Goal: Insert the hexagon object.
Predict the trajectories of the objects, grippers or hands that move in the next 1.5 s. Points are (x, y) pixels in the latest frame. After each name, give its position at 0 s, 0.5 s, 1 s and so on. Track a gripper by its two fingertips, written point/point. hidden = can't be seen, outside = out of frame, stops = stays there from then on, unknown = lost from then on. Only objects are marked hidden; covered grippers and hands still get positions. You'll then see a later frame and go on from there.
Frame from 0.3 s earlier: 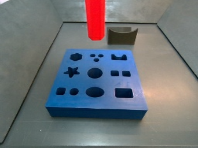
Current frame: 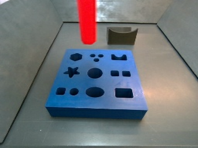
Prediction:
red hexagonal peg: (87, 17) (69, 24) (66, 32) (73, 35)
robot gripper: outside (56, 8)/(75, 11) (57, 18)/(72, 21) (64, 22)/(79, 25)

